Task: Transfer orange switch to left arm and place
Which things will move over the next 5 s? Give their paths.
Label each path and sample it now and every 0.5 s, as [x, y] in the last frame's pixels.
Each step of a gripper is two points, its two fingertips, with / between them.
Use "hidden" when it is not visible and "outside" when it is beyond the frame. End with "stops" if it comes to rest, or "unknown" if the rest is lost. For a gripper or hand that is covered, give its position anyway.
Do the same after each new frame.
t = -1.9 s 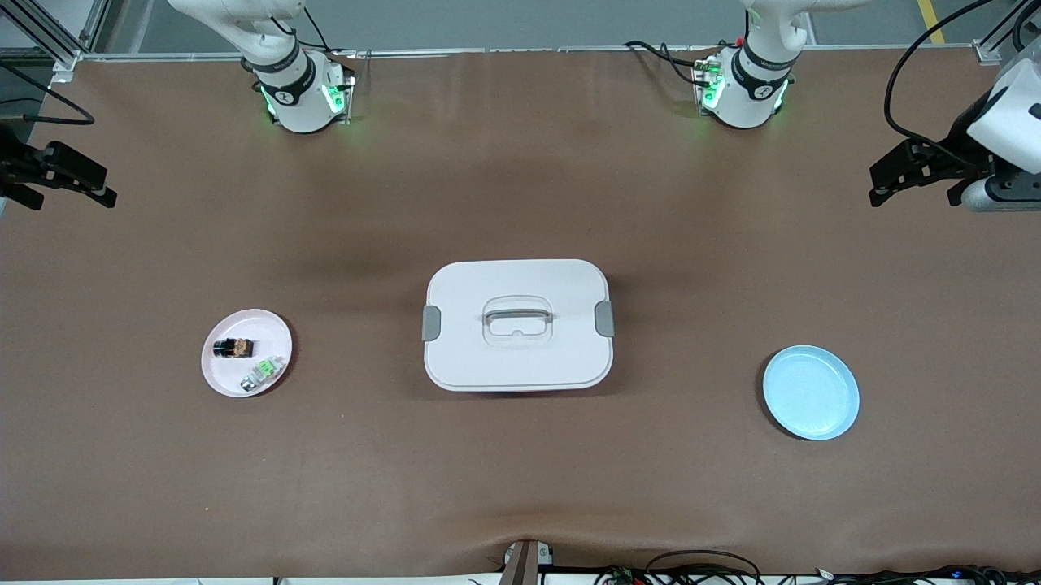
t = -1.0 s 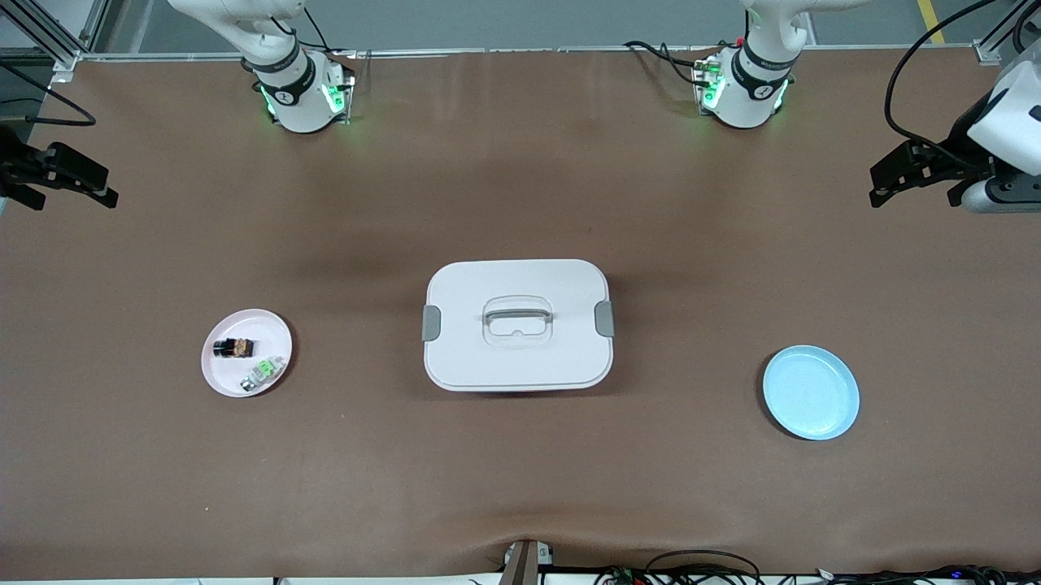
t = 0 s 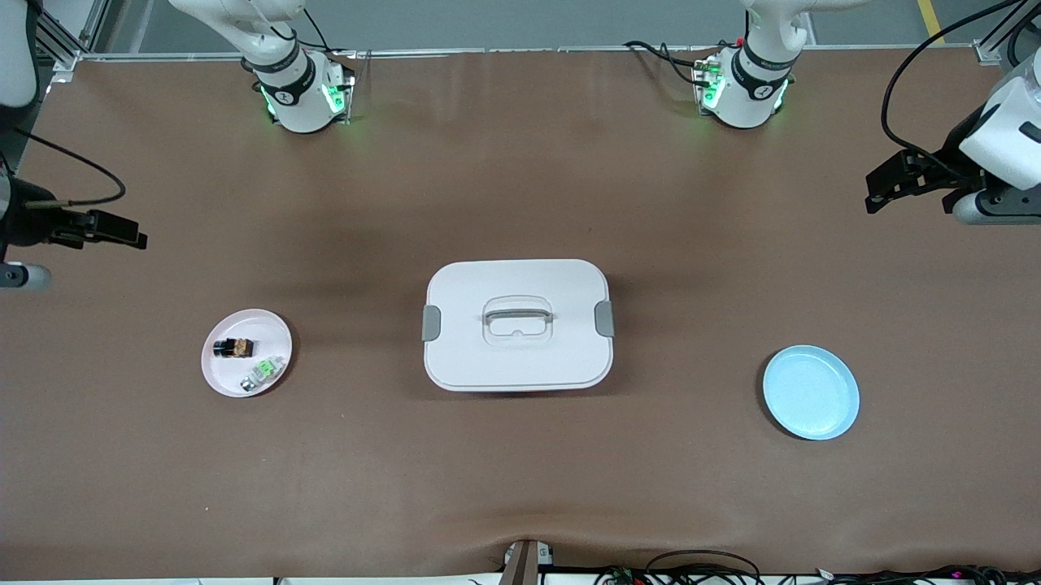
robot's left gripper: [872, 207]/[942, 207] [872, 207]/[943, 207] [875, 207]/[946, 206] [881, 205]/[953, 204] [879, 197]/[950, 197] [874, 194]/[945, 194] [884, 190]/[957, 189] [878, 197]/[949, 196] stops
robot's right gripper: [84, 243]/[142, 243] [79, 256]/[135, 258] [98, 299]/[149, 302] [145, 327]/[191, 330] [165, 341]/[210, 343] [195, 344]/[237, 345] [203, 344]/[244, 346] [206, 347]/[246, 349] [206, 349]/[246, 351] [210, 351]/[249, 354] [216, 352]/[248, 353]

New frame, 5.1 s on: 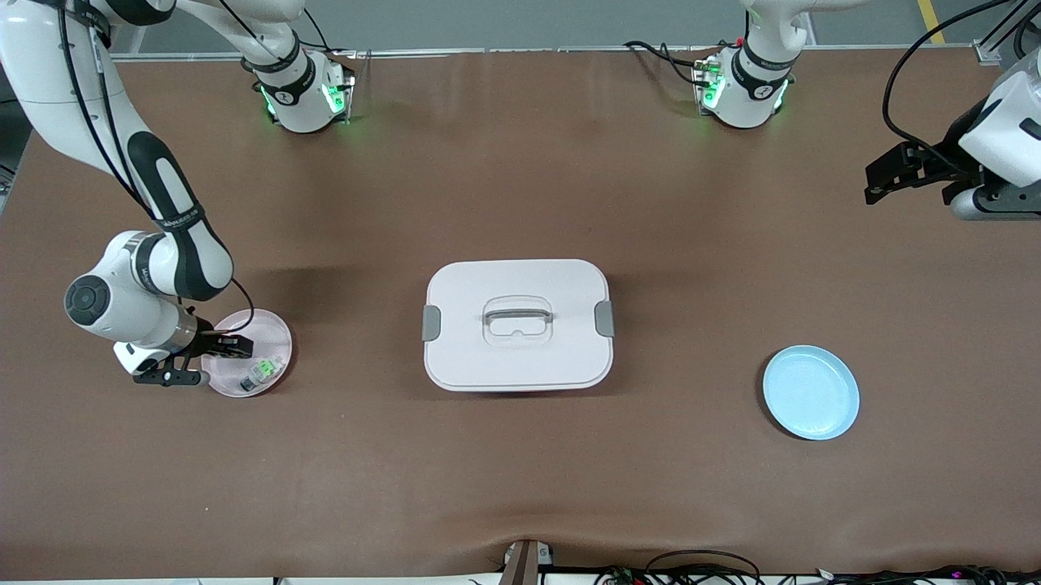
black and orange switch: [233, 348] [234, 342] [268, 328] [307, 313] [359, 294] [427, 272] [480, 249] [536, 242] [570, 254] [594, 264] [604, 265]
robot's left gripper: [871, 198]/[941, 198] [871, 196]/[941, 196] [874, 196]/[945, 196] [874, 204]/[946, 204] [870, 207]/[941, 208] [869, 206]/[940, 207] [821, 204]/[882, 209] [754, 206]/[806, 212] [673, 225]/[722, 235] [633, 233]/[674, 244] [611, 252]/[647, 263]
robot's right gripper: [217, 352]/[247, 353] [217, 347]/[247, 349] [228, 327]/[253, 336] [289, 299]/[307, 321] [350, 280]/[368, 311] [419, 253]/[433, 291] [478, 228]/[487, 272] [535, 218]/[540, 265] [571, 236]/[573, 282] [599, 240]/[598, 286] [607, 240]/[604, 287]

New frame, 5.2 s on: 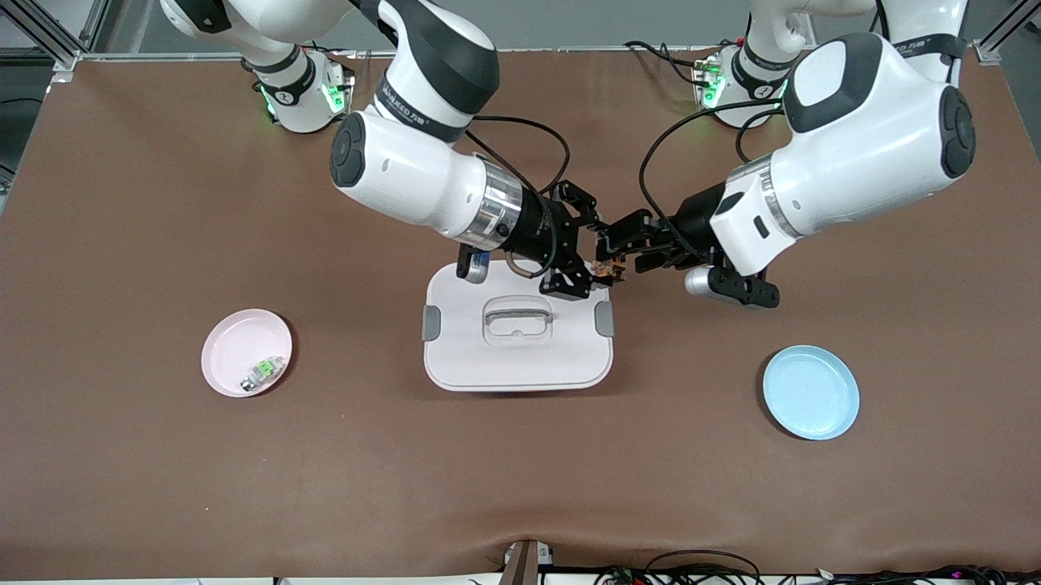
black and orange switch: [607, 265] [612, 265] [657, 285] [703, 306] [749, 326] [773, 343] [797, 359] [818, 374] [817, 380] [816, 385] [815, 390]
robot's left gripper: [601, 253]/[637, 264] [605, 257]/[621, 262] [607, 257]/[624, 262] [646, 279]/[664, 283] [736, 319]/[755, 321] [795, 339]/[814, 344] [806, 351]/[825, 360] [815, 366]/[830, 379] [814, 377]/[823, 393] [814, 384]/[818, 401] [812, 382]/[815, 399]
robot's right gripper: [613, 236]/[610, 283] [622, 237]/[618, 284] [625, 237]/[621, 284] [621, 231]/[614, 294] [621, 243]/[611, 306] [610, 245]/[609, 306] [518, 253]/[541, 302] [399, 264]/[450, 281] [297, 285]/[361, 271] [191, 308]/[262, 283] [95, 312]/[172, 295]

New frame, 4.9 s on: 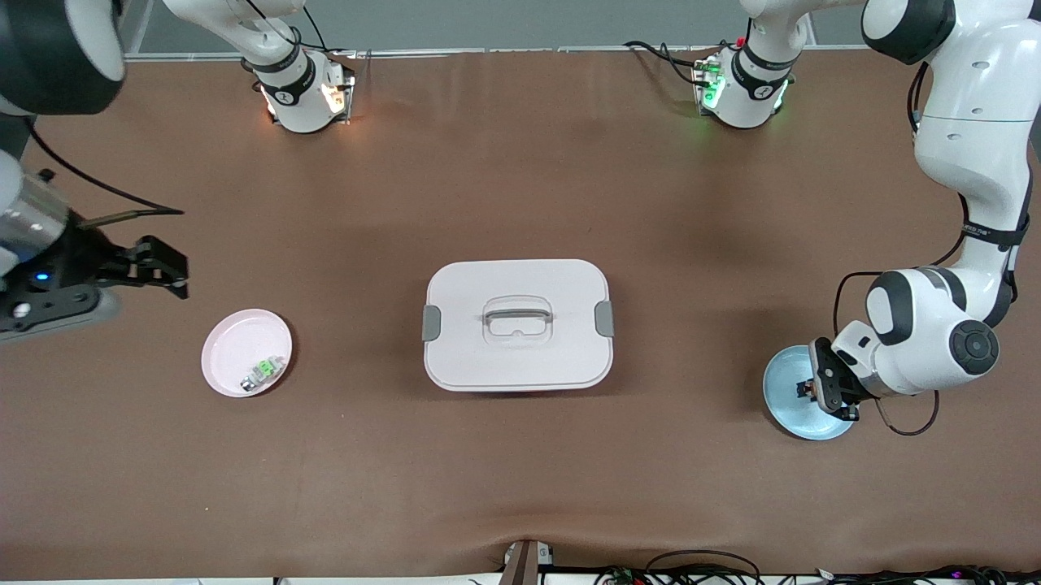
robot's left gripper: [813, 382]/[816, 398] [811, 373]/[824, 415] [840, 370]/[875, 412] [853, 360]/[899, 391] [868, 348]/[921, 370] [873, 305]/[934, 311] [891, 250]/[958, 252] [949, 231]/[1020, 227] [942, 228]/[1013, 225] [928, 219]/[1001, 214] [914, 195]/[987, 187]
robot's right gripper: [106, 313]/[183, 294] [38, 306]/[117, 296] outside/[60, 277] [0, 261]/[73, 256] [26, 238]/[96, 234] [31, 237]/[101, 233] [40, 237]/[107, 232] [39, 238]/[106, 233] [39, 240]/[106, 235] [53, 238]/[122, 231] [55, 238]/[124, 231]

